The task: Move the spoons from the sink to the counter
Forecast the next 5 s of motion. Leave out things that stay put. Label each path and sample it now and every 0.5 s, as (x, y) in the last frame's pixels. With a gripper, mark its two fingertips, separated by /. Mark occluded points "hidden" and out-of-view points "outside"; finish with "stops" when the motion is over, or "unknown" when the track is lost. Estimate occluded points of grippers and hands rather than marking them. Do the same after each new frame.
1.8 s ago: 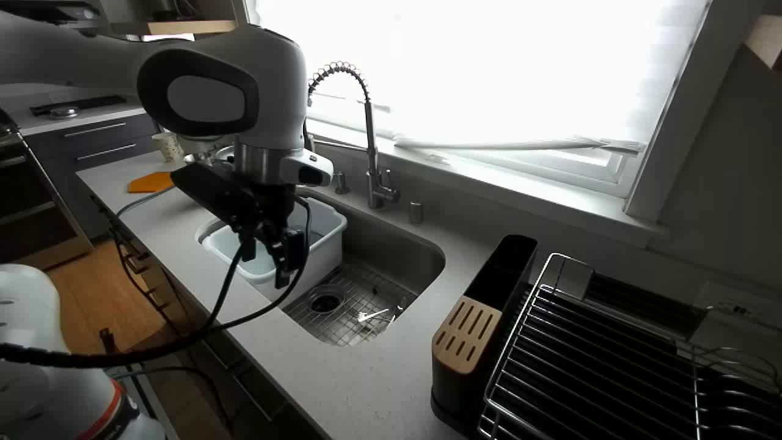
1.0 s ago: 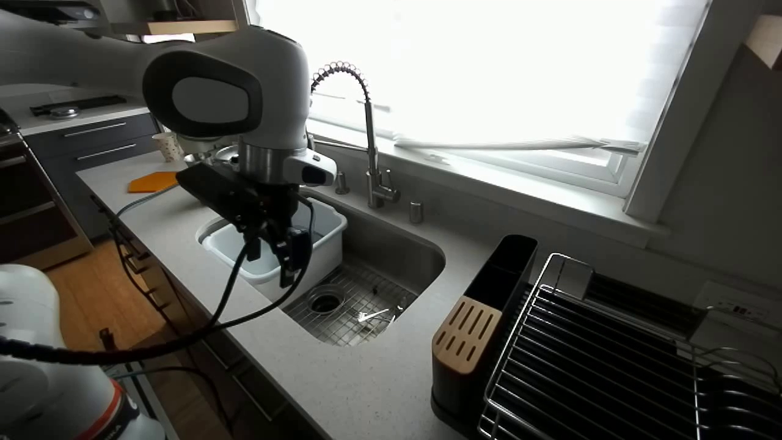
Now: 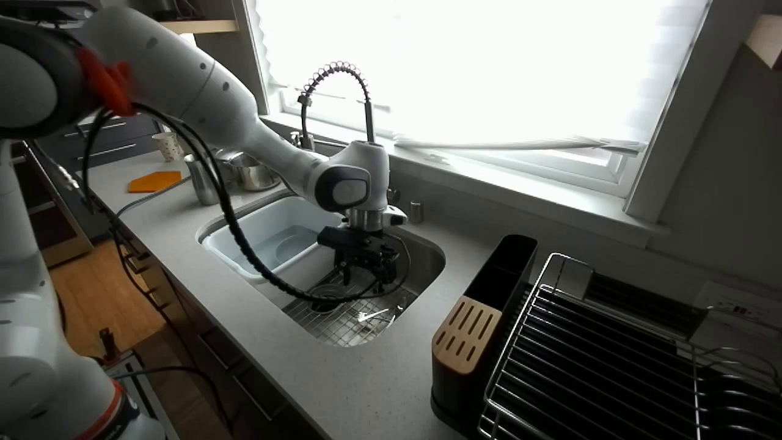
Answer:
gripper: (380, 295)/(348, 286) (385, 296)/(354, 287) (382, 299)/(354, 288) (394, 313)/(368, 301) (398, 317)/(373, 305) (394, 317)/(371, 305) (394, 319)/(371, 308) (395, 324)/(375, 316) (387, 315)/(380, 313) stops

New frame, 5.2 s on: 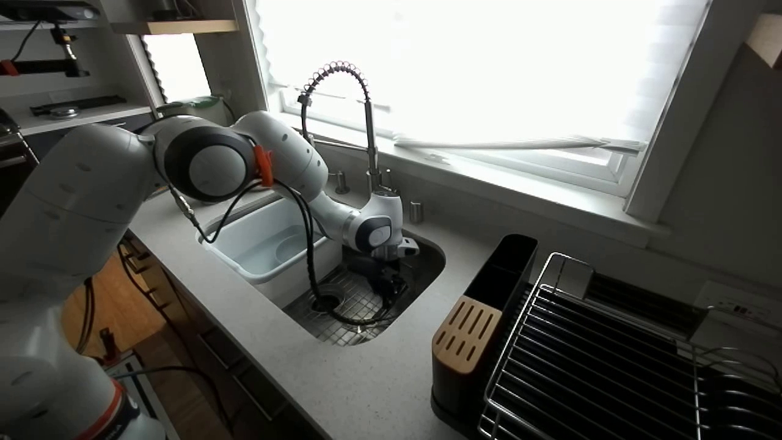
metal spoon: (382, 309) (386, 289) (389, 269) (393, 259) (407, 264) (420, 279) (432, 295) (438, 301) stops
metal spoon: (387, 310) (390, 291) (393, 271) (397, 261) (411, 265) (423, 280) (437, 296) (443, 302) stops
gripper: (388, 309)/(386, 308) (394, 286)/(391, 285) (395, 267)/(393, 266) (398, 258)/(396, 257) (410, 267)/(407, 266) (418, 290)/(415, 289) (433, 300)/(430, 299) (445, 307)/(440, 305) (458, 298)/(435, 288) (465, 265)/(432, 254) (462, 240)/(433, 228)

